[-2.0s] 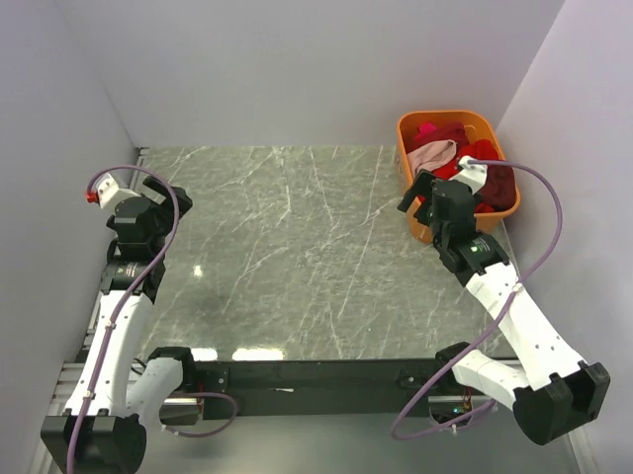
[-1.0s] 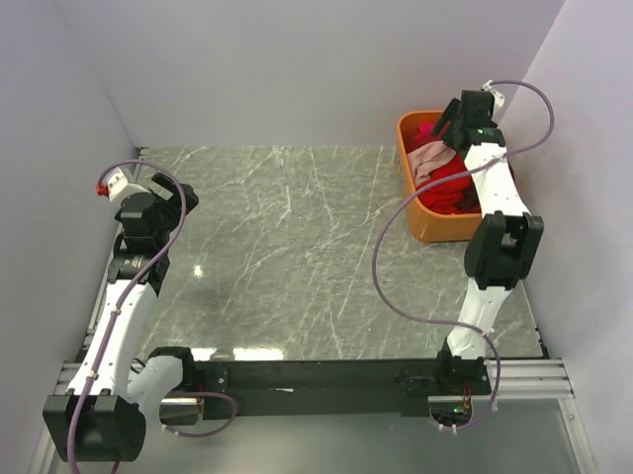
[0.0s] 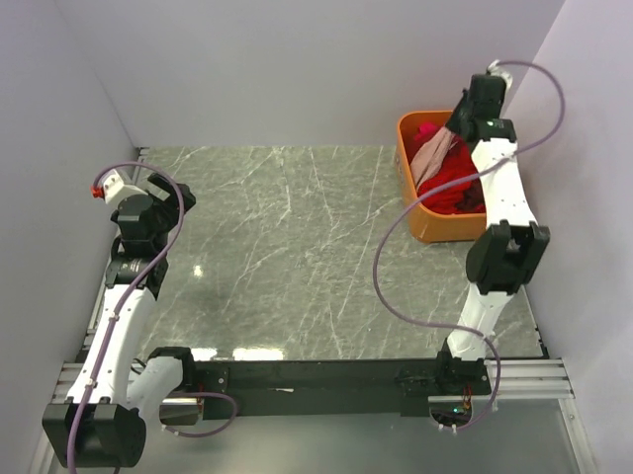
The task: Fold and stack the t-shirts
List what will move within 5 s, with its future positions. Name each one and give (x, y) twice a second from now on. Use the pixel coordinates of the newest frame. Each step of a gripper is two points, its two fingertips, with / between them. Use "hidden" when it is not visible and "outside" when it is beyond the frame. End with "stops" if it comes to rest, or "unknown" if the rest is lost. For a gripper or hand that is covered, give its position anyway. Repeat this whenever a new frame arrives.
pink t-shirt with cartoon print: (432, 155) (422, 117) (337, 129) (263, 172) (302, 221) (305, 229) (305, 229) (304, 229) (300, 228) (289, 230) (277, 232)
robot's left gripper: (160, 209)/(185, 186) (161, 208)/(186, 185) (163, 211)/(187, 187) (152, 217)/(173, 187) (177, 227)/(197, 200) (232, 249)/(256, 231) (241, 270)/(266, 255) (257, 254)/(257, 254) (237, 233)/(237, 233) (180, 164)/(180, 164) (67, 156)/(67, 156)
robot's right gripper: (453, 123)/(453, 123) (421, 12)/(421, 12) outside (255, 43)/(255, 43) (366, 162)/(380, 166) (350, 197)/(377, 198) (331, 217)/(355, 215) (333, 218)/(349, 216) (360, 202)/(360, 202) (405, 136)/(405, 136) (497, 113)/(497, 113)

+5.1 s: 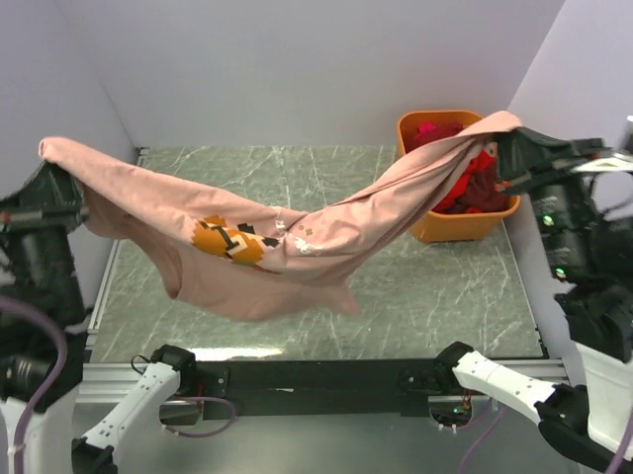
pink t-shirt with cartoon print: (274, 233) (249, 251) (253, 247) (253, 245) (251, 233) (252, 215) (252, 215) (252, 215) (252, 215) (251, 215) (249, 203)
robot's left gripper: (63, 144)/(63, 144) (149, 156)/(178, 135) (174, 216)/(199, 192) (207, 255)/(229, 234) (217, 220)/(237, 200) (204, 220)/(226, 199) (186, 283)/(207, 256) (187, 292)/(206, 267) (194, 281)/(201, 271) (195, 255)/(195, 255) (156, 196)/(156, 196)
robot's right gripper: (491, 113)/(491, 113) (372, 221)/(393, 224) (357, 219)/(382, 221) (341, 229)/(367, 231) (339, 216)/(363, 220) (344, 202)/(368, 204) (351, 212)/(366, 213) (360, 216)/(360, 216) (362, 214)/(362, 214) (367, 223)/(367, 223) (373, 185)/(373, 185)

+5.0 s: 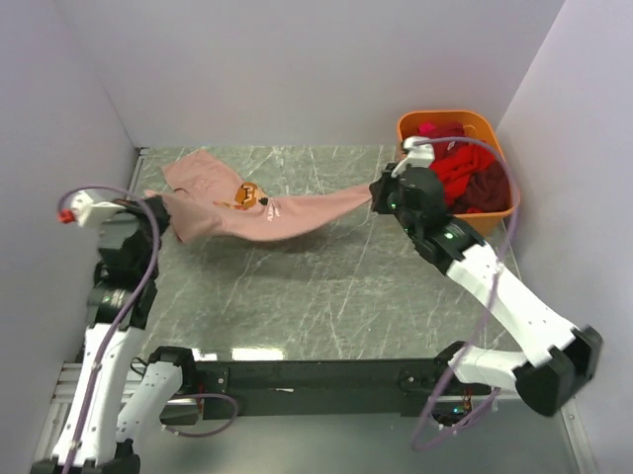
pink t-shirt with cartoon print: (249, 202) (230, 217) (225, 274) (273, 258) (269, 243) (269, 241) (267, 244) (267, 253) (267, 259) stops
robot's left gripper: (156, 196)/(156, 196) outside outside (168, 104)/(168, 104) (199, 135)/(199, 135) (193, 146)/(193, 146) (182, 175)/(182, 175) (179, 205)/(179, 205) (182, 242)/(182, 242) (177, 276)/(193, 249) (178, 230)/(196, 203)
robot's right gripper: (373, 185)/(373, 185) (444, 145)/(444, 145) (482, 126)/(482, 126) (378, 144)/(378, 144) (362, 154)/(362, 154) (361, 153)/(361, 153) (366, 156)/(366, 156) (369, 155)/(369, 155) (371, 167)/(371, 167) (371, 203)/(387, 204) (343, 184)/(362, 185)

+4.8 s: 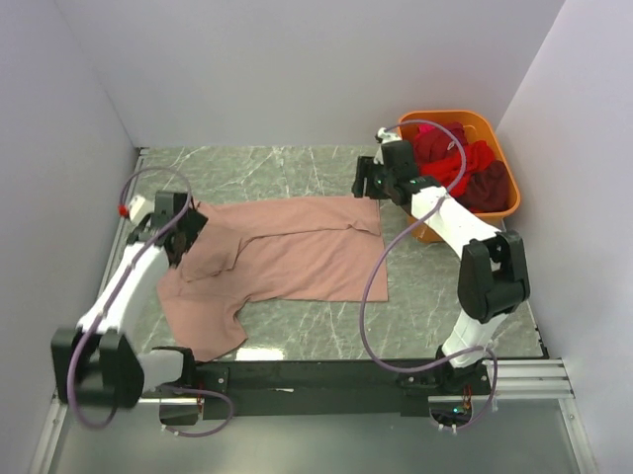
pink t-shirt with cartoon print: (265, 264) (265, 264) (262, 257) (258, 248) (257, 240) stops
robot's left gripper: (178, 254)/(197, 224) (184, 218)/(202, 194) (171, 220)/(187, 195) (171, 209)/(187, 184) (175, 190)/(189, 167) (157, 223)/(171, 193) (165, 317)/(175, 284) (175, 313)/(175, 312) (175, 306)/(175, 306) (178, 292)/(178, 292) (182, 272)/(182, 272)
robot's right gripper: (353, 189)/(373, 190) (336, 199)/(354, 200) (349, 202)/(368, 205) (347, 194)/(365, 198) (346, 180)/(363, 184) (344, 172)/(364, 175) (346, 221)/(366, 224) (349, 214)/(369, 218) (350, 267)/(371, 269) (356, 278)/(372, 280) (363, 270)/(363, 270)

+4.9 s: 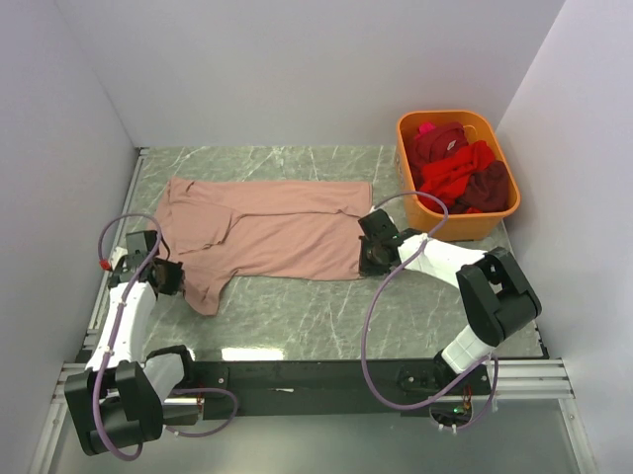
pink t-shirt with cartoon print: (257, 237) (258, 230) (258, 221) (260, 216) stops
robot's left gripper: (182, 278)/(182, 278) (182, 255)/(182, 255) (176, 223)/(176, 223) (176, 201)/(176, 201) (179, 186)/(183, 175) (188, 210)/(201, 183) (197, 230)/(209, 211) (203, 223)/(203, 223) (208, 202)/(208, 202) (215, 187)/(228, 176) (211, 194)/(236, 178)
robot's right gripper: (363, 273)/(363, 273) (360, 255)/(360, 255) (363, 235)/(363, 235) (364, 220)/(364, 220) (365, 209)/(367, 210) (353, 206)/(378, 211) (341, 213)/(366, 216) (342, 214)/(366, 217) (344, 216)/(368, 219) (348, 215)/(372, 218) (337, 191)/(362, 193)

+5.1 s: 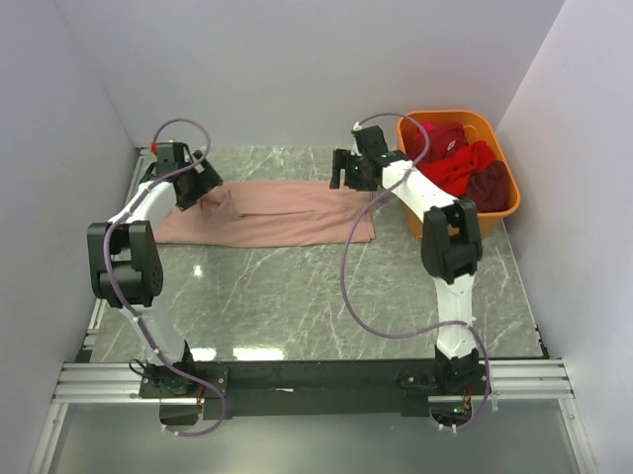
pink t-shirt with cartoon print: (262, 213) (262, 212) (264, 214) (268, 228) (280, 231) (280, 231) (280, 231) (280, 231) (280, 232) (280, 239) (278, 214)
robot's left gripper: (198, 201)/(222, 183) (211, 196)/(233, 179) (217, 187)/(240, 172) (258, 173)/(280, 161) (288, 171)/(310, 159) (257, 146)/(283, 131) (256, 298)/(283, 285) (253, 320)/(275, 307) (268, 314)/(268, 314) (263, 323)/(263, 323) (253, 249)/(253, 249)
robot's right gripper: (332, 188)/(356, 189) (329, 200)/(352, 201) (329, 204)/(352, 205) (295, 291)/(317, 287) (280, 320)/(300, 311) (300, 288)/(324, 283) (323, 300)/(344, 297) (324, 306)/(343, 304) (329, 309)/(329, 309) (326, 307)/(326, 307) (306, 228)/(306, 228)

